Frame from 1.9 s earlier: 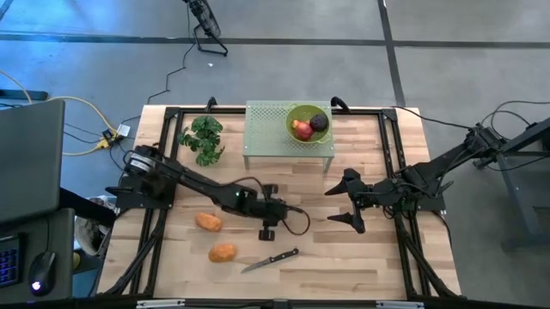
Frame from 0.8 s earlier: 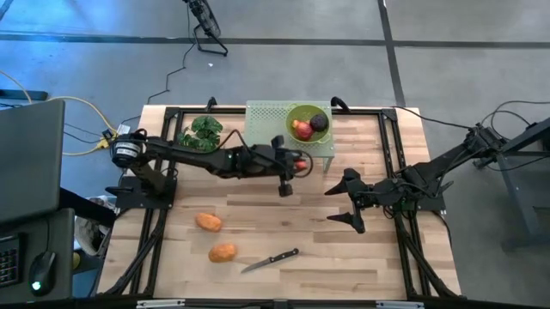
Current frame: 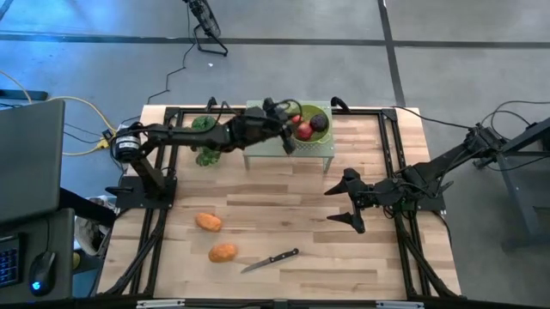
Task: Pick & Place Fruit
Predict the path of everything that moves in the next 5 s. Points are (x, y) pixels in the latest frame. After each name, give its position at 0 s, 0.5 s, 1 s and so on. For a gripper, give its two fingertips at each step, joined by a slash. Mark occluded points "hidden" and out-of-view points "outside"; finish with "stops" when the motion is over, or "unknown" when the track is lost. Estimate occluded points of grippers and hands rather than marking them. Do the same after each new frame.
robot's left gripper: (301, 115)/(304, 120) (295, 118)/(298, 122) (294, 118)/(297, 123) (294, 118)/(299, 126) (291, 116)/(297, 126) (280, 141)/(282, 154) (265, 168)/(265, 182) (241, 185)/(241, 199) (226, 204)/(225, 219) (216, 211)/(216, 225) (208, 214)/(207, 227)

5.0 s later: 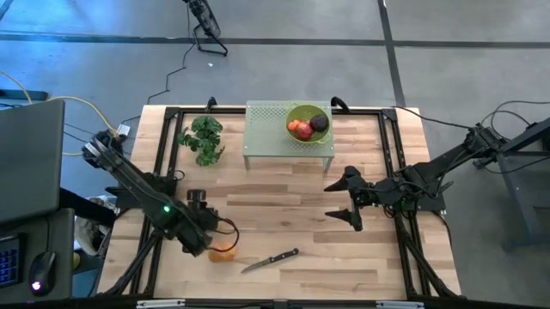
robot's left gripper: (208, 214)/(207, 227) (208, 209)/(207, 223) (215, 217)/(213, 231) (214, 218)/(213, 232) (215, 220)/(212, 233) (215, 215)/(212, 229) (208, 206)/(204, 225) (210, 205)/(204, 227) (218, 206)/(206, 225) (218, 215)/(208, 236) (213, 213)/(205, 234)

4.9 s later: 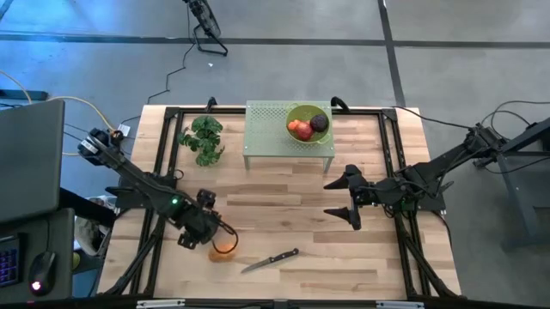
orange-brown potato: hidden hidden hidden hidden hidden hidden hidden hidden (262, 181) (270, 174) (280, 165)
robot's left gripper: (212, 212)/(203, 233) (213, 212)/(205, 232) (213, 215)/(204, 235) (213, 215)/(205, 235) (216, 217)/(209, 237) (215, 216)/(209, 236) (213, 222)/(209, 233) (234, 207)/(232, 220) (257, 184)/(258, 197) (272, 161)/(275, 174) (287, 152)/(290, 166)
robot's right gripper: (324, 210)/(324, 188) (324, 210)/(324, 188) (324, 210)/(324, 188) (324, 210)/(324, 188) (324, 210)/(324, 188) (324, 210)/(324, 188) (324, 210)/(324, 188) (324, 210)/(324, 189) (325, 210)/(325, 189) (319, 213)/(321, 191) (310, 189)/(317, 167)

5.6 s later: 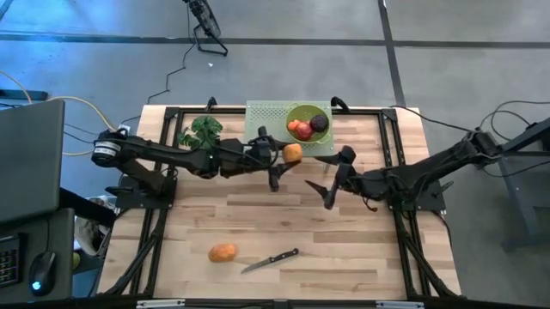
orange-brown potato: (292, 154) (298, 151) (298, 150) (297, 148) (297, 148) (299, 146) (306, 138) (316, 127) (318, 117) (315, 109) (311, 110)
robot's left gripper: (297, 146)/(301, 160) (302, 143)/(307, 157) (302, 142)/(307, 156) (301, 142)/(307, 155) (301, 144)/(306, 157) (298, 139)/(306, 155) (289, 133)/(299, 153) (266, 139)/(275, 158) (241, 147)/(251, 164) (227, 155)/(236, 171) (227, 155)/(236, 171)
robot's right gripper: (306, 179)/(314, 158) (294, 172)/(305, 151) (291, 166)/(302, 148) (291, 157)/(298, 145) (292, 156)/(298, 146) (294, 155)/(300, 145) (299, 146)/(307, 138) (309, 134)/(318, 127) (312, 124)/(320, 118) (307, 118)/(314, 112) (305, 120)/(312, 115)

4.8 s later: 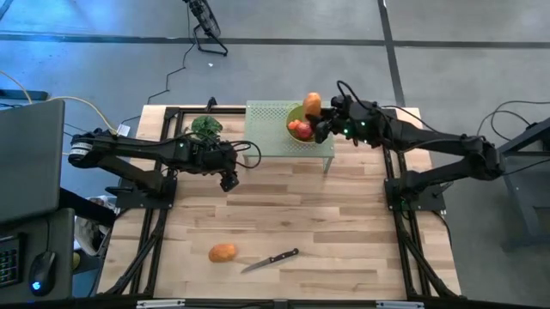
orange-brown potato: (312, 106) (309, 117) (309, 120) (308, 124) stops
robot's left gripper: (227, 155)/(236, 171) (227, 156)/(236, 173) (227, 156)/(236, 173) (227, 156)/(236, 173) (227, 158)/(236, 174) (229, 179)/(233, 199) (221, 205)/(223, 225) (214, 229)/(216, 250) (215, 243)/(217, 263) stops
robot's right gripper: (307, 114)/(314, 109) (306, 127)/(312, 121) (305, 132)/(312, 126) (305, 133)/(314, 125) (304, 133)/(316, 121) (310, 137)/(320, 122) (314, 157)/(322, 142) (313, 168)/(320, 153) (311, 174)/(318, 158) stops

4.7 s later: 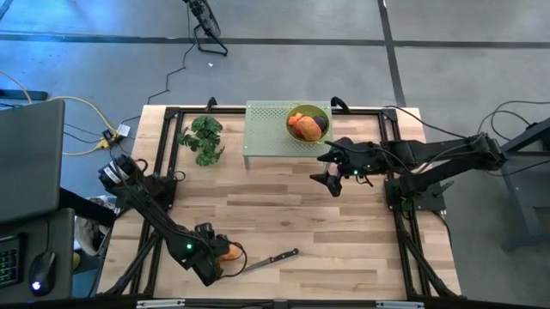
orange-brown potato: (229, 252) (229, 253) (229, 254) (239, 246) (250, 237) (260, 229) (263, 211) (266, 192) (269, 177) (273, 172) (280, 169)
robot's left gripper: (215, 244)/(218, 264) (216, 246)/(219, 264) (217, 249)/(218, 261) (223, 244)/(224, 256) (244, 235)/(243, 248) (258, 221)/(258, 233) (268, 196)/(268, 209) (268, 180)/(268, 192) (265, 169)/(266, 181) (271, 167)/(271, 179) (279, 163)/(281, 176)
robot's right gripper: (310, 175)/(317, 159) (310, 175)/(317, 159) (314, 193)/(318, 175) (315, 219)/(317, 199) (309, 235)/(308, 213) (301, 241)/(299, 218) (297, 222)/(298, 199) (295, 206)/(297, 184) (303, 195)/(306, 175) (312, 190)/(316, 170) (309, 187)/(315, 168)

